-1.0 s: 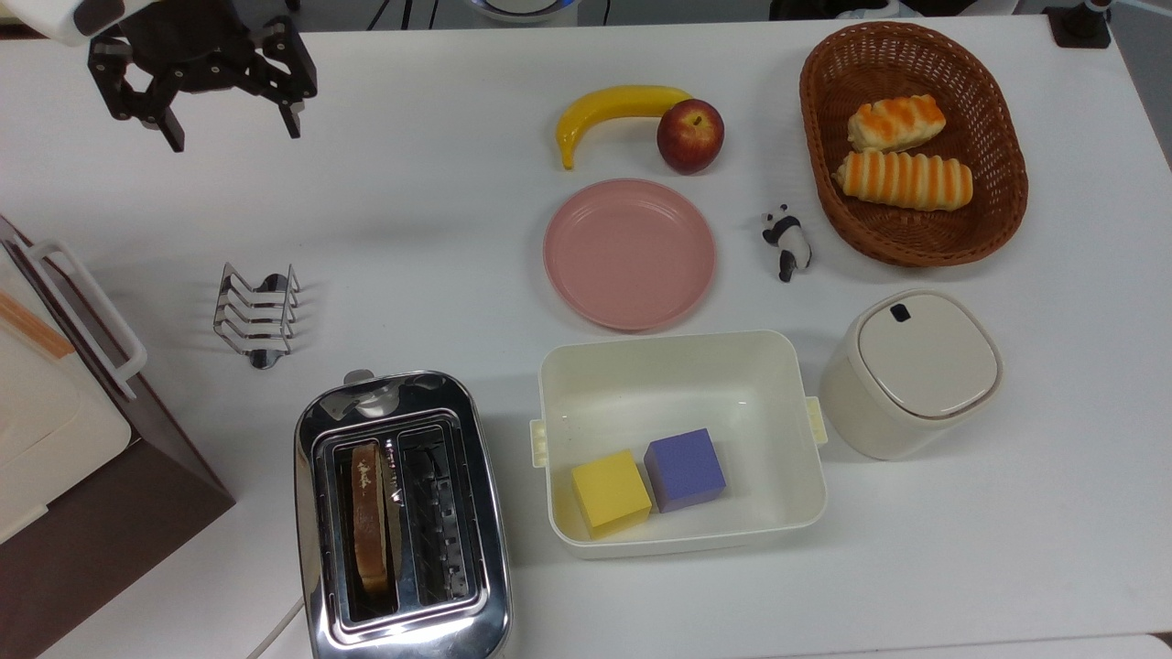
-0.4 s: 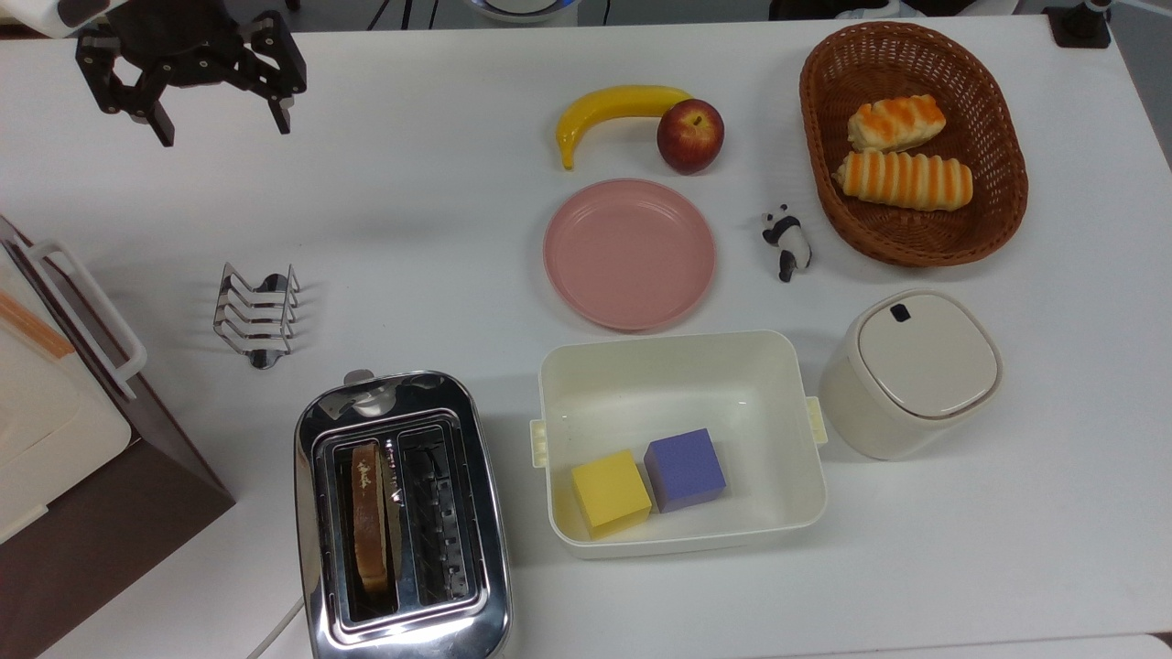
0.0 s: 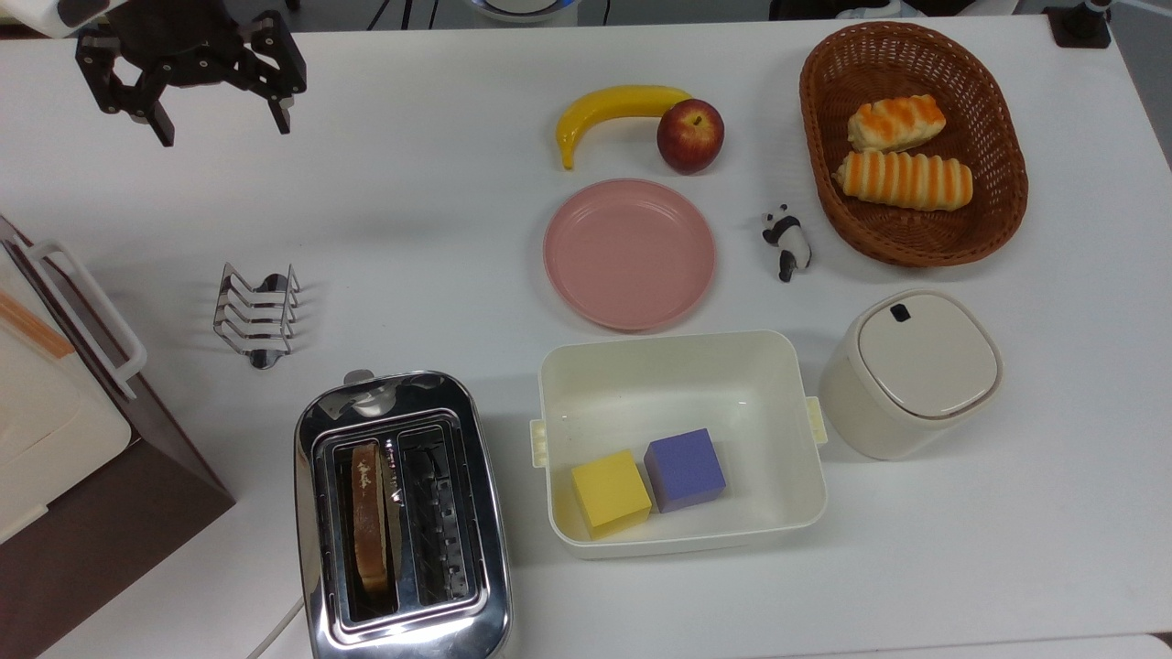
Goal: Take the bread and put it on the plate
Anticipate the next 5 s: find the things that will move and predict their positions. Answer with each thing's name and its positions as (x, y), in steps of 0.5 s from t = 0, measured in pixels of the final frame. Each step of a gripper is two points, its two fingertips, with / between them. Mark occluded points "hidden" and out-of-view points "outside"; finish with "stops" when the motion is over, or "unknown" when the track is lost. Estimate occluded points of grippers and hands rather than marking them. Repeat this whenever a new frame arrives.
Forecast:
gripper: (175, 139)/(282, 129) (176, 139)/(282, 129) (181, 142)/(288, 130) (187, 144)/(292, 132) (188, 145)/(294, 133) (204, 149)/(310, 137) (219, 158)/(324, 155) (228, 244)/(334, 245) (275, 348)/(381, 357) (326, 429)/(431, 439) (342, 452)/(440, 461)

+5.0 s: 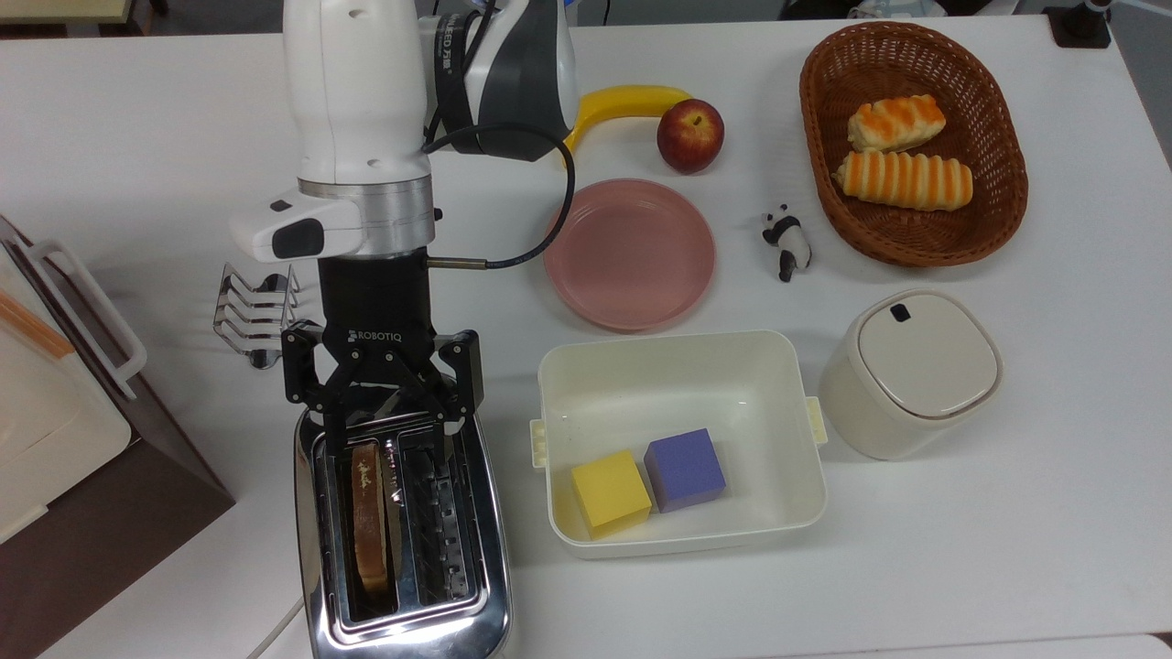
slice of toast bread: (374, 514) (374, 514) (358, 514) (331, 460) (406, 316) (523, 221) (605, 212) (682, 232) (690, 232) (647, 244) (630, 249)
gripper: (342, 452)/(441, 461) (361, 469)/(378, 470) (350, 468)/(362, 468) (302, 388)/(312, 389) (386, 244)/(396, 244) (507, 173)/(515, 172) (598, 178)/(606, 176) (684, 208)/(691, 206) (691, 212)/(700, 209) (585, 234)/(612, 226) (466, 227)/(556, 211)

